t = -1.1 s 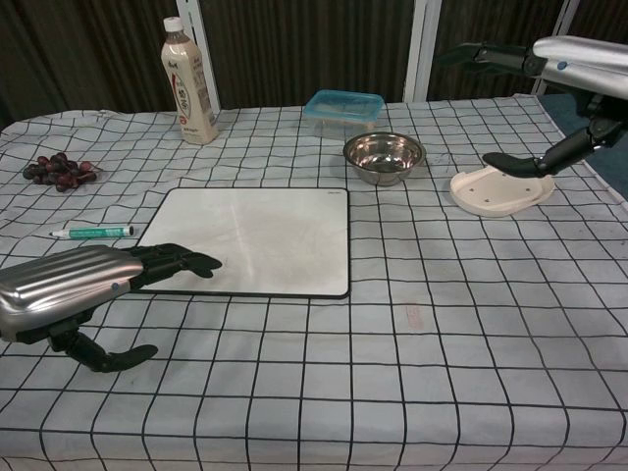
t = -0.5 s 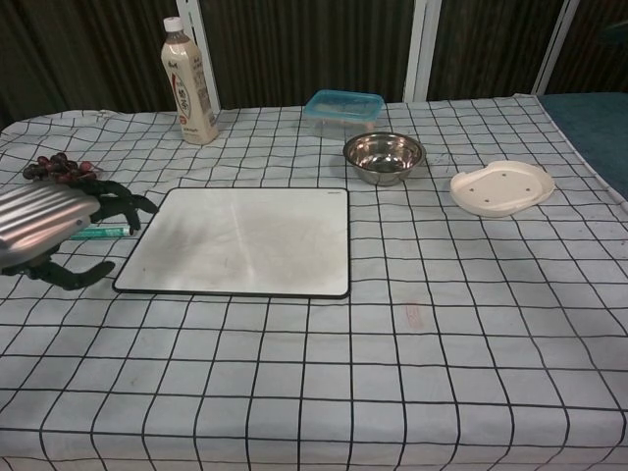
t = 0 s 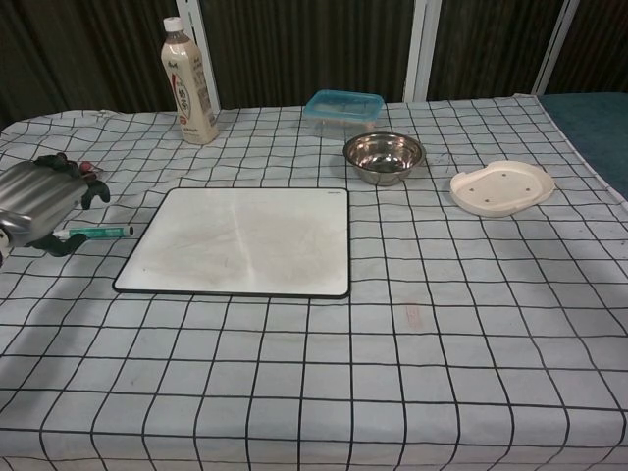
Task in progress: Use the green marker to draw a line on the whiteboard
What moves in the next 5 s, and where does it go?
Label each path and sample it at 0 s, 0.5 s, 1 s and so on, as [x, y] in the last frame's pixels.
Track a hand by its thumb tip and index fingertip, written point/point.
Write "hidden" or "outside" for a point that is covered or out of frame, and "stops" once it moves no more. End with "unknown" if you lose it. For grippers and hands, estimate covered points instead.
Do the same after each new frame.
green marker: [92, 233] [92, 233] [91, 235] [95, 234] [124, 219] [203, 208] [252, 218] [245, 221] [226, 224] [206, 221] [216, 216]
left robot hand: [85, 236]/[106, 200] [92, 242]/[104, 218] [93, 243]/[99, 226] [99, 240]/[101, 226] [125, 228]/[125, 212] [201, 218]/[200, 201] [252, 227]/[251, 209] [246, 230]/[244, 213] [226, 233]/[224, 216] [206, 231]/[204, 213] [217, 226]/[215, 208]

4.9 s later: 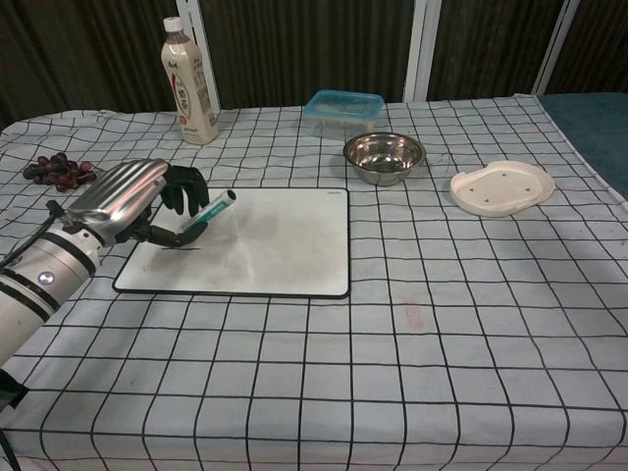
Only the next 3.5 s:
green marker: [205, 214] [248, 222] [242, 228] [222, 230] [187, 217] [137, 189] [95, 225] [79, 238]
left robot hand: [206, 224]/[204, 206] [248, 233]/[246, 215] [242, 237]/[240, 220] [221, 239]/[219, 222] [187, 227]/[185, 210] [136, 198]/[136, 179] [90, 230]/[101, 211] [43, 248]/[64, 186]

